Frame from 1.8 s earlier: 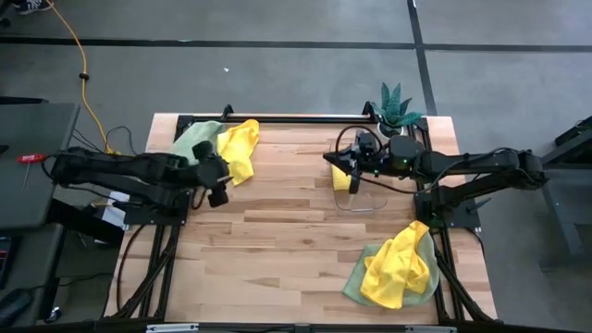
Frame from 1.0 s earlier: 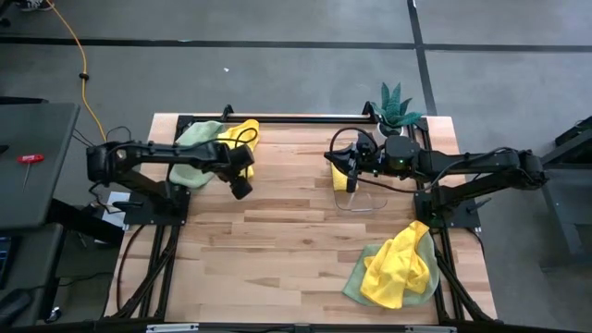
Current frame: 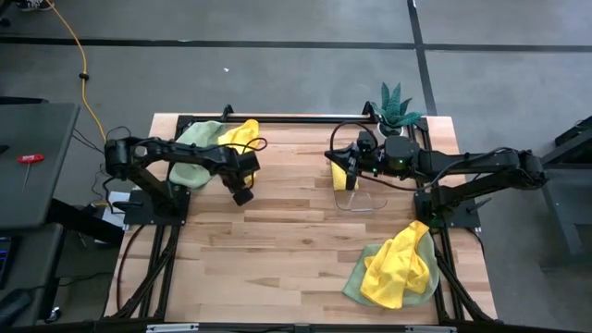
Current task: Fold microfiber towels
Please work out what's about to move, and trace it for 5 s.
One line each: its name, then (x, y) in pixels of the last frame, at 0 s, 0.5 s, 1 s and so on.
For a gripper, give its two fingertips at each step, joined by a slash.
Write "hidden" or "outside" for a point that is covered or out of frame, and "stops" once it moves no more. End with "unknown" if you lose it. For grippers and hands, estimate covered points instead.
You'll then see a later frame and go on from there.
yellow microfiber towel: (238, 151) (256, 165) (268, 181) (272, 206) (278, 238) (272, 228) (277, 214) (265, 194) (260, 203) (261, 211) (258, 219)
robot's left gripper: (237, 185)/(237, 185) (244, 169)/(244, 169) (247, 138)/(247, 138) (246, 193)/(246, 193) (269, 203)/(269, 203) (249, 196)/(249, 196) (256, 187)/(256, 187) (247, 167)/(247, 167) (237, 223)/(237, 223) (232, 263)/(232, 263) (225, 276)/(225, 278)
robot's right gripper: (324, 154)/(324, 154) (324, 154)/(324, 154) (322, 162)/(322, 162) (314, 178)/(314, 178) (314, 171)/(314, 171) (314, 173)/(314, 173) stops

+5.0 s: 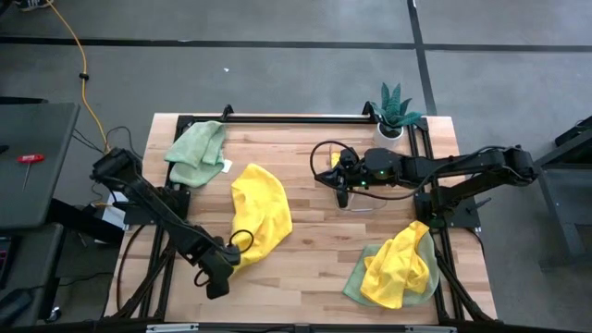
yellow microfiber towel: (258, 219) (257, 221) (257, 222) (257, 222) (257, 222) (256, 221) (253, 220) (251, 221) (244, 226) stops
robot's left gripper: (225, 276)/(225, 278) (234, 245)/(235, 257) (258, 218)/(260, 229) (256, 218)/(258, 228) (255, 219)/(257, 228) (257, 223)/(257, 223) (236, 203)/(236, 203) (212, 231)/(212, 231) (198, 247)/(199, 249) (207, 236)/(209, 246) (214, 237)/(215, 247)

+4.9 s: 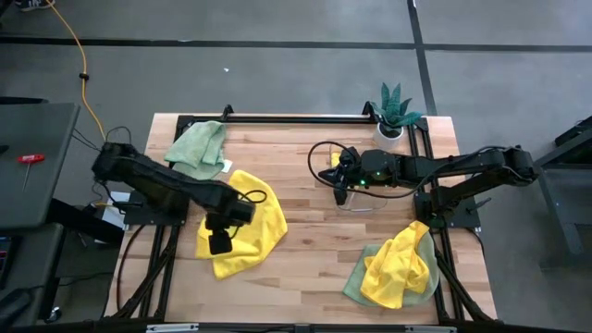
robot's left gripper: (215, 235)/(217, 244) (206, 235)/(207, 245) (194, 249)/(194, 259) (176, 256)/(174, 266) (215, 241)/(213, 251) (209, 242)/(209, 252) (201, 256)/(202, 264) (188, 266)/(187, 275) (190, 274)/(186, 282) (192, 273)/(190, 278) (193, 274)/(193, 274)

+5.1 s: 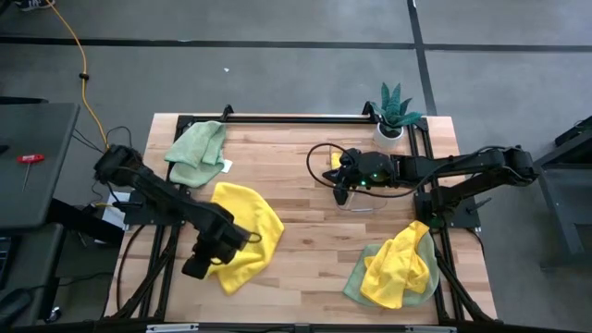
yellow microfiber towel: (243, 235) (253, 233) (282, 192) (280, 201) (277, 210) (275, 219) (275, 219) (276, 219) (274, 219) (265, 217) (263, 190)
robot's left gripper: (198, 273)/(198, 273) (264, 237)/(264, 237) (291, 162)/(291, 162) (271, 204)/(271, 204) (250, 255)/(250, 255) (253, 248)/(253, 248) (253, 248)/(253, 248) (254, 248)/(254, 248) (246, 254)/(246, 254) (242, 222)/(242, 222) (239, 162)/(239, 162)
robot's right gripper: (322, 175)/(322, 175) (323, 177)/(323, 177) (322, 185)/(322, 185) (314, 207)/(316, 199) (308, 221)/(308, 210) (306, 232)/(303, 222) (307, 226)/(305, 219) (307, 229)/(306, 223) (321, 235)/(321, 235) (306, 205)/(306, 205) (304, 151)/(304, 151)

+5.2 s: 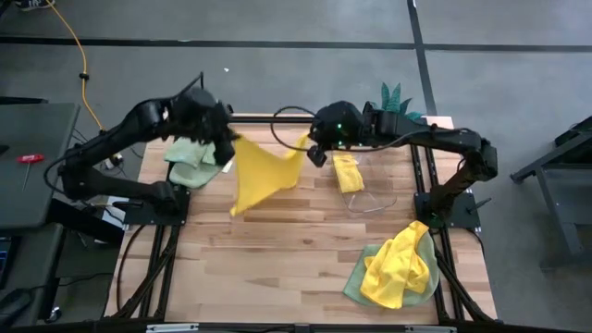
yellow microfiber towel: (265, 172) (265, 114) (269, 146) (274, 180) (270, 211) (267, 224) (265, 231) (263, 238) stops
robot's left gripper: (240, 136)/(240, 136) (227, 85)/(227, 85) (232, 142)/(232, 142) (238, 209)/(238, 209) (227, 250)/(227, 250) (223, 269)/(223, 269) stops
robot's right gripper: (309, 137)/(309, 137) (315, 108)/(315, 108) (313, 152)/(313, 152) (312, 209)/(312, 209) (317, 250)/(317, 250) (311, 262)/(311, 262) (305, 259)/(305, 257) (301, 293)/(298, 277) (290, 306)/(287, 290) (293, 307)/(292, 293) (296, 306)/(295, 299)

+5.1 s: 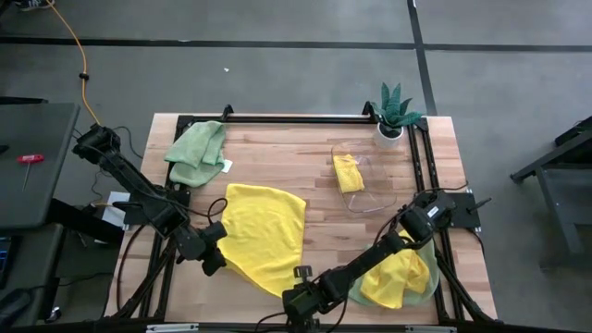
yellow microfiber towel: (263, 238) (263, 235) (263, 232) (264, 228) (264, 224) (264, 222) (264, 220) stops
robot's left gripper: (225, 266)/(225, 266) (223, 273)/(223, 273) (232, 263)/(232, 263) (228, 243)/(228, 243) (225, 224)/(225, 224) (223, 214)/(223, 214) (227, 203)/(227, 203) (228, 203)/(228, 203) (228, 200)/(228, 200) (225, 197)/(225, 197) (225, 195)/(225, 195)
robot's right gripper: (296, 304)/(296, 300) (306, 299)/(306, 299) (304, 272)/(304, 272) (296, 229)/(296, 229) (296, 208)/(296, 208) (298, 208)/(298, 208) (300, 203)/(300, 203) (303, 203)/(303, 203) (303, 200)/(303, 200) (301, 195)/(301, 195) (301, 194)/(301, 194)

